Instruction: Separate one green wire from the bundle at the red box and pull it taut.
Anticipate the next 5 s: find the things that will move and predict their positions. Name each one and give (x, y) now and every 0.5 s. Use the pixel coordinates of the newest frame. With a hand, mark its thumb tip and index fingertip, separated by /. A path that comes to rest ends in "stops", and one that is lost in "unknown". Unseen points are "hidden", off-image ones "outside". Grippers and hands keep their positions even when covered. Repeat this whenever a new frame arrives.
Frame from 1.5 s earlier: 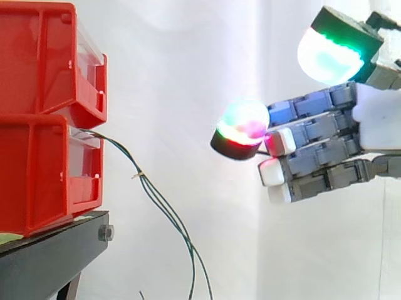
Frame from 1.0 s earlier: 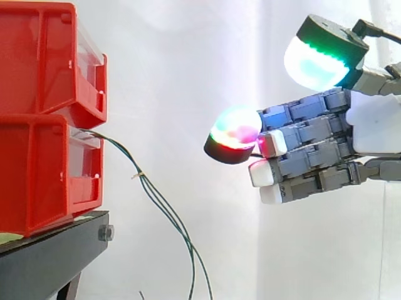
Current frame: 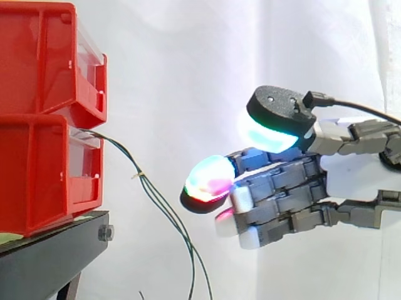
green wire: (167, 203) (165, 203) (163, 204) (162, 204) (165, 204) (169, 203) (169, 203) (172, 201) (175, 199) (181, 194) (179, 196)
green wire bundle: (162, 205) (161, 205) (160, 205) (160, 205) (163, 205) (166, 204) (166, 204) (170, 202) (173, 201) (178, 195) (176, 197)
five-fingered robot hand: (252, 135)/(204, 175) (222, 158)/(175, 199) (192, 181)/(146, 223) (167, 201)/(122, 243) (164, 199)/(121, 242) (163, 186)/(125, 236) (162, 184)/(128, 237) (165, 173)/(135, 223) (169, 163)/(142, 208) (157, 155)/(137, 189) (164, 149)/(143, 197)

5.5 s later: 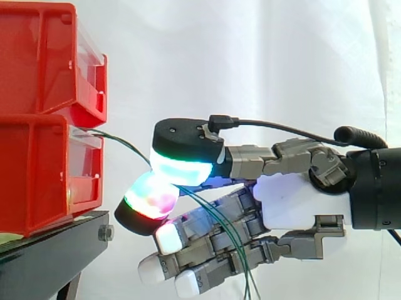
green wire: (190, 192) (202, 181) (216, 167) (218, 165) (222, 164) (227, 162) (238, 158) (249, 153) (240, 158) (242, 155) (249, 151)
green wire bundle: (187, 192) (191, 187) (197, 181) (203, 177) (208, 176) (208, 177) (216, 171) (223, 166) (216, 171) (213, 172) (216, 169)
five-fingered robot hand: (162, 171)/(152, 189) (175, 170)/(163, 181) (190, 165)/(178, 172) (190, 156)/(181, 169) (190, 151)/(184, 167) (193, 154)/(186, 164) (195, 141)/(191, 162) (197, 129)/(196, 159) (199, 140)/(196, 158) (199, 142)/(194, 157) (197, 137)/(193, 156)

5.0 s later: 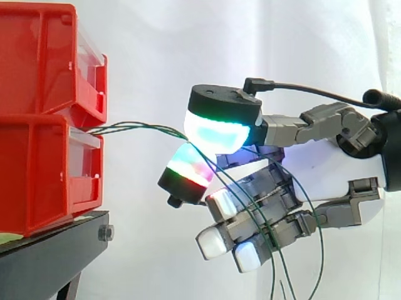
green wire: (249, 151) (253, 154) (251, 153) (258, 149) (257, 148) (252, 149) (254, 149) (255, 148) (252, 150) (249, 152) (248, 153)
green wire bundle: (216, 169) (217, 172) (219, 170) (226, 166) (230, 162) (233, 160) (230, 163) stops
five-fingered robot hand: (197, 137)/(193, 156) (200, 141)/(197, 160) (199, 138)/(198, 157) (202, 135)/(200, 154) (203, 129)/(203, 151) (201, 125)/(206, 150) (203, 130)/(205, 152) (204, 133)/(204, 153) (201, 127)/(205, 154) (197, 122)/(205, 155) (203, 128)/(205, 156)

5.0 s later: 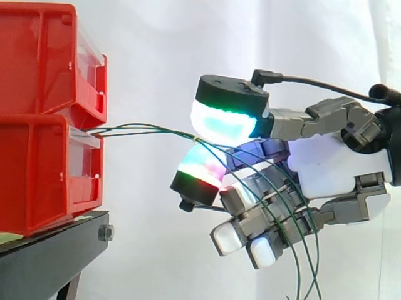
green wire: (248, 153) (256, 151) (252, 152) (248, 153) (246, 156) (247, 157) (249, 163) (254, 157) (253, 157) (254, 164) (254, 164)
green wire bundle: (230, 164) (226, 170) (223, 171) (221, 172) (226, 172) (224, 172) (211, 177) (215, 176) (213, 176) (211, 177) (209, 178)
five-fingered robot hand: (203, 128)/(205, 156) (209, 145)/(204, 157) (206, 136)/(205, 159) (202, 127)/(205, 161) (202, 140)/(208, 161) (202, 141)/(208, 161) (208, 152)/(214, 172) (212, 144)/(217, 169) (211, 140)/(218, 169) (212, 147)/(219, 170) (213, 149)/(219, 172)

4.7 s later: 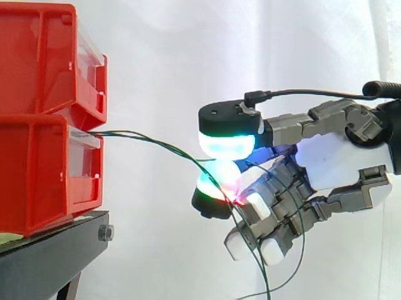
green wire: (255, 164) (254, 164) (252, 163) (250, 165) (251, 164) (255, 159) (256, 165) (258, 166) (259, 155) stops
green wire bundle: (210, 177) (209, 178) (207, 179) (206, 181) (206, 181) (207, 181) (203, 181) (197, 183) (195, 185) stops
five-fingered robot hand: (213, 149)/(219, 171) (213, 148)/(219, 172) (214, 147)/(220, 173) (216, 153)/(221, 176) (216, 149)/(221, 175) (215, 135)/(222, 172) (216, 148)/(222, 171) (216, 140)/(222, 169) (216, 135)/(221, 165) (215, 133)/(222, 164) (216, 131)/(222, 164)

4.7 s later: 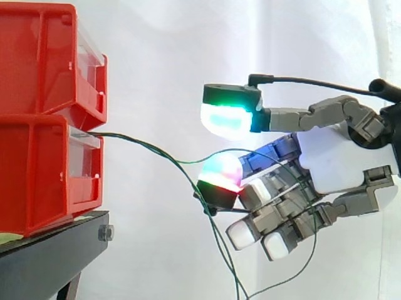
green wire: (259, 154) (259, 156) (258, 158) (257, 159) (256, 158) (255, 166) (251, 158) (255, 164) (259, 160) (253, 158) (252, 160)
green wire bundle: (193, 185) (190, 186) (188, 187) (185, 187) (185, 188) (182, 188) stops
five-fingered robot hand: (214, 126)/(222, 164) (217, 134)/(221, 165) (221, 143)/(220, 165) (224, 152)/(219, 165) (214, 139)/(221, 165) (218, 146)/(222, 166) (223, 147)/(223, 165) (219, 145)/(223, 165) (219, 144)/(223, 164) (217, 144)/(223, 163) (216, 142)/(223, 163)

